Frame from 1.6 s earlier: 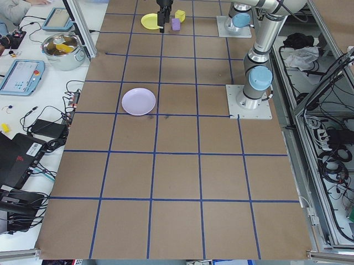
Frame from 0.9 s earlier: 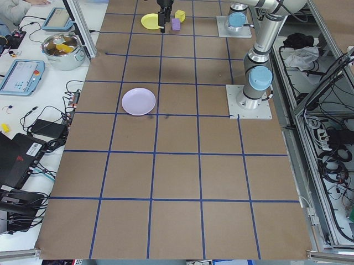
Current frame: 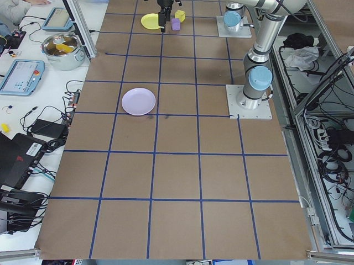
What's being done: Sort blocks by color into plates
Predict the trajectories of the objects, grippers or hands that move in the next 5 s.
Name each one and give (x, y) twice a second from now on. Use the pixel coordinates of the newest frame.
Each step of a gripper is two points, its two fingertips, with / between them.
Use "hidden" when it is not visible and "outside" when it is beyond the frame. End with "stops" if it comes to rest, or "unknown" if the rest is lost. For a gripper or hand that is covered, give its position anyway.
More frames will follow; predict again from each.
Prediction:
yellow block: (180, 16) (180, 16) (180, 16) (178, 14) (176, 11) (165, 11) (154, 11) (153, 14) (153, 16) stops
right gripper: (180, 6)/(183, 0) (179, 11)/(182, 4) (178, 16)/(181, 9) (176, 14)/(179, 8) (174, 12)/(177, 7) (164, 12)/(167, 7) (154, 12)/(156, 7) outside outside outside outside

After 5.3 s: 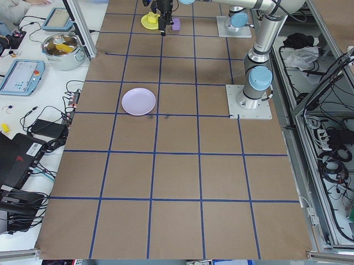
purple block: (176, 24) (176, 25) (176, 25) (174, 23) (173, 35) (173, 50) (172, 61) (171, 64) (171, 67) stops
right gripper: (172, 24)/(172, 15) (174, 25)/(174, 17) (177, 26)/(176, 20) (175, 25)/(174, 19) (174, 37)/(174, 30) (173, 52)/(174, 45) (172, 57)/(174, 50) (169, 44)/(171, 36) (167, 31)/(169, 22) outside outside

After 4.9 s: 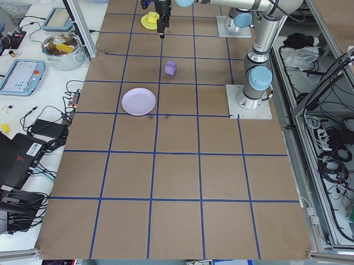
purple block: (170, 68) (170, 68) (170, 68) (170, 68) (170, 68) (170, 68) (170, 68) (169, 67) (165, 66) (161, 65) (151, 70)
left gripper: (162, 38)/(167, 27) (158, 44)/(163, 34) (153, 51)/(158, 40) (155, 54)/(161, 44) (159, 57)/(166, 47) (162, 62)/(168, 53) (164, 68)/(170, 58) (164, 71)/(170, 61) (162, 69)/(166, 61) (159, 68)/(163, 60) (150, 74)/(153, 65)

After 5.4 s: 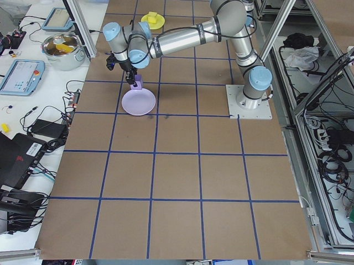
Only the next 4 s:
purple block: (137, 82) (131, 89) (129, 94) (131, 97) (131, 99) stops
left gripper: (135, 86)/(138, 77) (129, 92)/(132, 83) (127, 98)/(131, 89) (129, 96)/(132, 87) (131, 89)/(134, 79) (132, 83)/(135, 71) (143, 68)/(146, 56) (156, 51)/(159, 39) (166, 37)/(170, 25)

